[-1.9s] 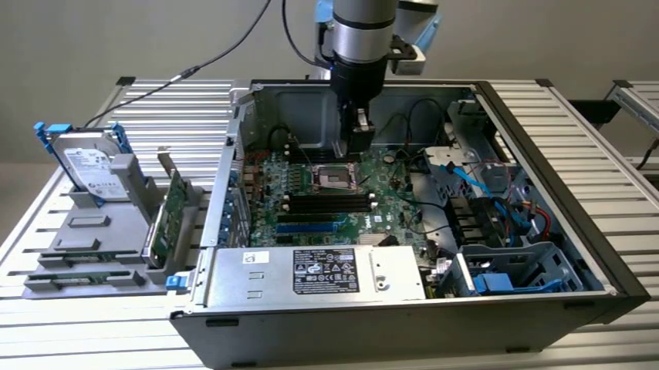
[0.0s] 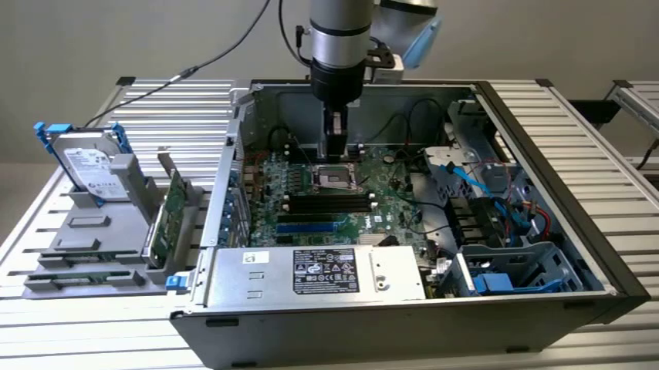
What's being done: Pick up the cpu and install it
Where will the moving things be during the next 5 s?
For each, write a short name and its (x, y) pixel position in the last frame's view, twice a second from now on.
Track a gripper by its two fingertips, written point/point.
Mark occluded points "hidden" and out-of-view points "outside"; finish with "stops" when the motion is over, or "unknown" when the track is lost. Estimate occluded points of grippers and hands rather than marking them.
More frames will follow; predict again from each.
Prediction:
square silver CPU: (333, 152) (333, 154) (333, 158) (334, 162) (333, 165) (333, 168) (333, 171) stops
gripper: (333, 161)/(332, 142) (334, 161)/(333, 143) (334, 165)/(332, 146) (336, 167)/(333, 149) (336, 169)/(334, 151) (334, 172)/(332, 153) (334, 174)/(332, 156) (334, 177)/(332, 159) stops

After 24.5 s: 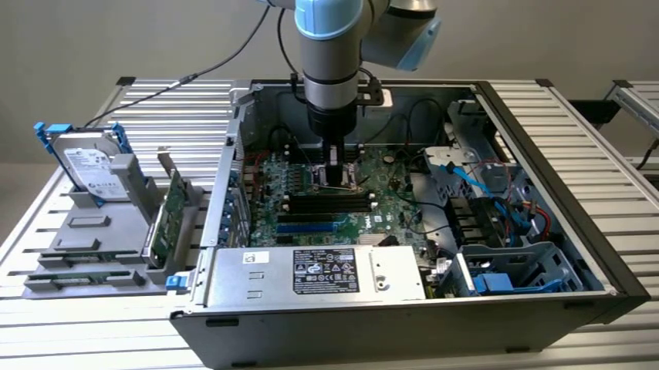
gripper: (335, 185)/(334, 163) (335, 183)/(334, 162) (335, 178)/(334, 156) (336, 170)/(335, 148) (337, 161)/(336, 139) (337, 152)/(336, 136) (341, 146)/(341, 141) (354, 143)/(354, 142) (367, 141)/(367, 141) (380, 140)/(380, 140) (392, 140)/(392, 140)

